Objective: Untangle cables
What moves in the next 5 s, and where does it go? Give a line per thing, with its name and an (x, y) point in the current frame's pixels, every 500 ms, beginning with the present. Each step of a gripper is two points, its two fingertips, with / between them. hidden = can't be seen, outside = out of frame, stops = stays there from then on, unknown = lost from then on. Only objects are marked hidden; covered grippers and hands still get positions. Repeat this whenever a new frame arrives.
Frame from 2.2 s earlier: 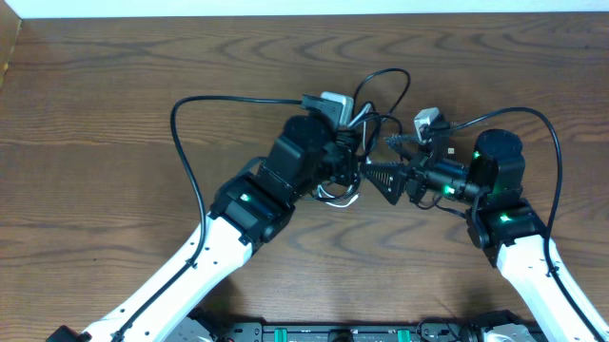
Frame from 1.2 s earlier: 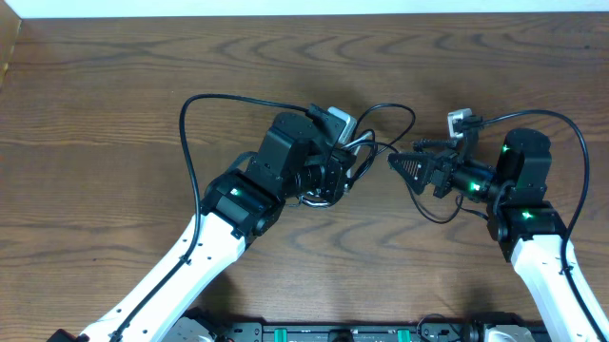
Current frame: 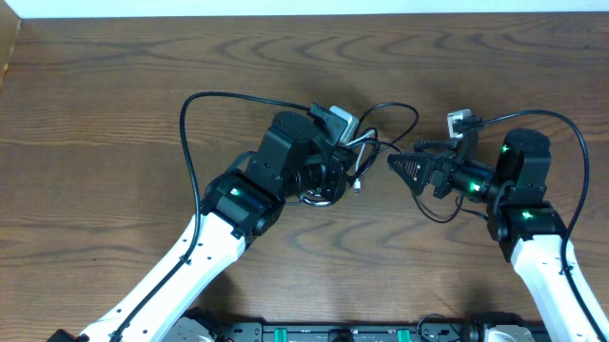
white cable: (334, 175) (334, 176) (334, 176) (334, 176) (334, 176) (333, 176) (327, 174) (325, 175) (336, 184) (345, 190) (337, 187)
long black USB cable: (384, 161) (384, 162) (383, 163) (383, 163) (383, 163) (383, 163) (376, 159) (375, 162) (386, 177) (393, 189) (386, 187)
shorter black cable: (336, 173) (336, 174) (335, 174) (335, 174) (335, 174) (335, 174) (330, 171) (328, 173) (338, 185) (344, 193) (335, 189)
robot's left gripper: (354, 154)/(356, 155) (353, 156)/(355, 157) (353, 157)/(354, 158) (353, 157)/(354, 158) (353, 157)/(354, 158) (353, 158)/(355, 159) (352, 157)/(354, 158) (335, 159)/(337, 160) (362, 177)/(363, 178) (363, 178)/(364, 179) (352, 171)/(354, 172)
robot's right gripper: (390, 158)/(413, 147) (390, 158)/(413, 147) (390, 157)/(413, 146) (390, 158)/(413, 147) (390, 158)/(414, 147) (390, 157)/(414, 147) (390, 156)/(415, 144) (388, 162)/(405, 146) (395, 155)/(417, 148) (428, 172)/(462, 182) (419, 156)/(458, 162)

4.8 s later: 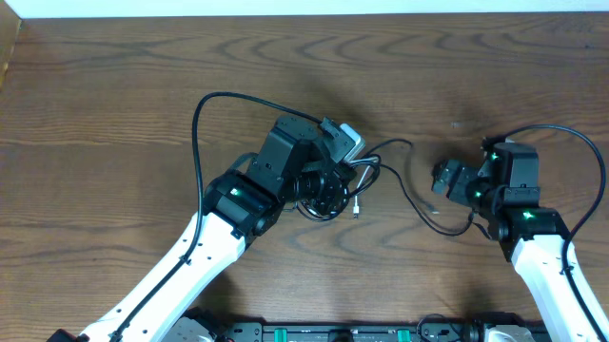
white cable: (338, 187) (328, 181) (325, 170) (342, 171) (352, 174) (355, 179) (354, 192) (354, 192) (354, 192) (355, 194) (339, 195)
long black USB cable: (386, 188) (372, 169) (353, 135) (362, 129) (373, 139) (381, 143) (404, 145) (402, 145) (402, 145) (404, 145) (395, 144)
shorter black cable: (336, 190) (328, 180) (326, 162) (343, 159) (355, 166) (360, 173) (356, 187) (354, 187) (354, 187) (357, 185) (341, 182)
robot's left gripper: (353, 171)/(354, 173) (341, 156)/(343, 157) (333, 119)/(335, 118) (351, 116)/(353, 116) (375, 129)/(377, 129) (360, 136)/(395, 132) (350, 141)/(389, 156) (330, 162)/(368, 180) (338, 182)/(376, 195) (373, 190)/(376, 192) (348, 174)/(349, 175)
robot's right gripper: (436, 168)/(477, 182) (393, 155)/(420, 141) (388, 159)/(403, 139) (382, 132)/(390, 151) (381, 140)/(381, 144) (393, 138)/(393, 138) (432, 139)/(432, 139) (430, 140)/(430, 140) (431, 139)/(431, 139) (431, 139)/(431, 139) (449, 144)/(449, 148)

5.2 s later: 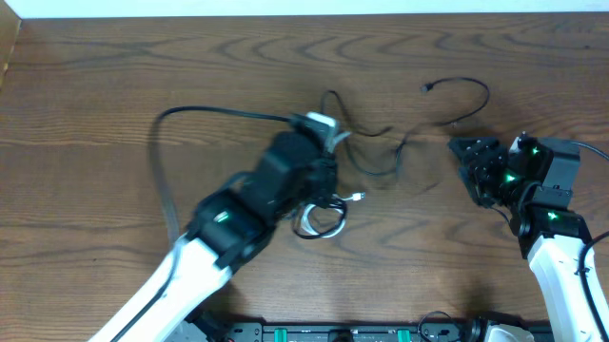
white cable: (326, 196) (259, 184) (274, 177) (289, 170) (301, 166) (310, 163) (320, 160) (327, 157) (317, 144) (294, 147) (269, 154)
long black USB cable: (387, 144) (327, 150) (334, 150) (342, 149) (348, 148) (353, 147) (359, 146) (361, 142) (345, 137) (331, 142) (319, 149)
shorter black cable: (329, 181) (257, 168) (271, 163) (285, 157) (296, 153) (305, 151) (313, 148) (323, 150) (321, 155) (297, 158) (269, 161)
robot's left gripper: (331, 154)/(332, 155) (260, 127)/(262, 128) (271, 112)/(273, 112) (302, 118)/(304, 118) (305, 93)/(307, 93) (311, 83)/(312, 83) (328, 91)/(330, 91) (319, 88)/(320, 87) (272, 78)/(274, 77) (249, 76)/(250, 75) (252, 77)/(253, 76)
robot's right gripper: (452, 140)/(460, 168) (455, 147)/(471, 182) (395, 152)/(424, 148) (348, 193)/(366, 155) (348, 167)/(361, 153) (333, 167)/(342, 171) (324, 170)/(330, 172) (345, 172)/(345, 172) (385, 179)/(385, 179) (387, 171)/(412, 192) (387, 170)/(415, 191)

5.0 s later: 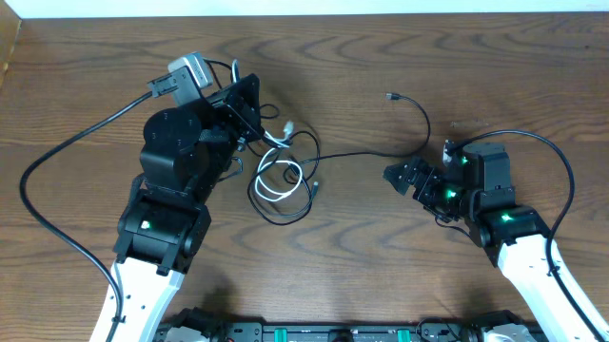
white cable: (269, 154) (265, 156) (261, 159) (257, 161) (256, 161) stops
robot's left gripper: (252, 77)/(253, 76) (254, 101)/(268, 99) (251, 131)/(289, 124) (203, 160)/(247, 150) (194, 163)/(239, 153) (194, 171)/(238, 160) (182, 172)/(227, 161) (135, 189)/(178, 168) (130, 188)/(173, 166) stops
robot's right gripper: (387, 170)/(415, 191) (388, 170)/(417, 191) (388, 170)/(418, 190) (389, 170)/(419, 190) (391, 170)/(422, 189) (390, 174)/(422, 192) (383, 174)/(414, 187) (336, 189)/(367, 173) (311, 176)/(342, 147) (286, 141)/(316, 113) (262, 130)/(283, 110)

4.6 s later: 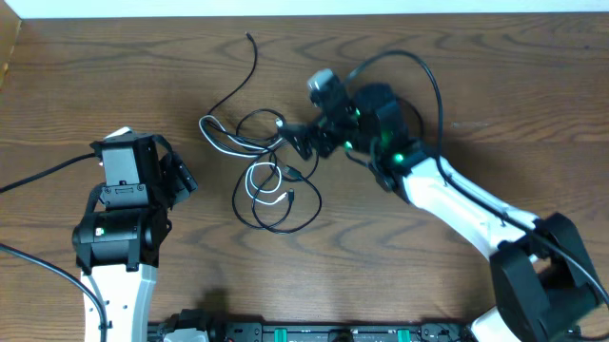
white cable: (252, 160) (252, 160) (251, 160) (246, 158) (245, 160) (261, 177) stops
shorter black cable: (264, 152) (264, 152) (263, 152) (257, 149) (256, 132) (312, 81) (376, 72) (440, 64) (491, 64) (523, 78) (549, 99)
robot's right gripper: (279, 126)/(308, 98) (257, 133)/(278, 112) (242, 145)/(259, 126) (252, 143)/(252, 143) (239, 108)/(239, 108) (348, 13)/(348, 13) outside outside (560, 16)/(560, 16) (596, 46)/(596, 46) outside

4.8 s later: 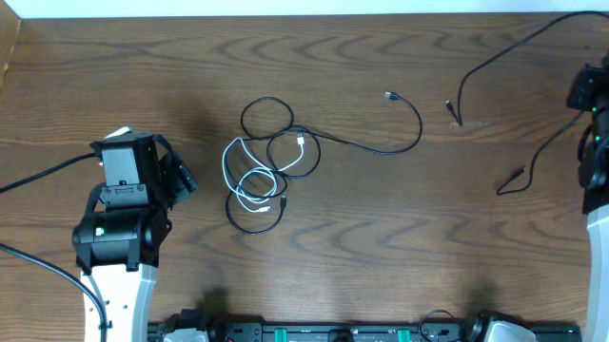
shorter black cable: (542, 85) (558, 119) (575, 153) (585, 176) (586, 182) (586, 182) (586, 182) (586, 182) (585, 183) (583, 183) (588, 181)
robot's right gripper: outside outside outside outside outside (574, 121)/outside (538, 173)/(580, 194) (535, 194)/(581, 215) (526, 200)/(567, 220) (550, 201)/(553, 203) (570, 187)/(570, 187)

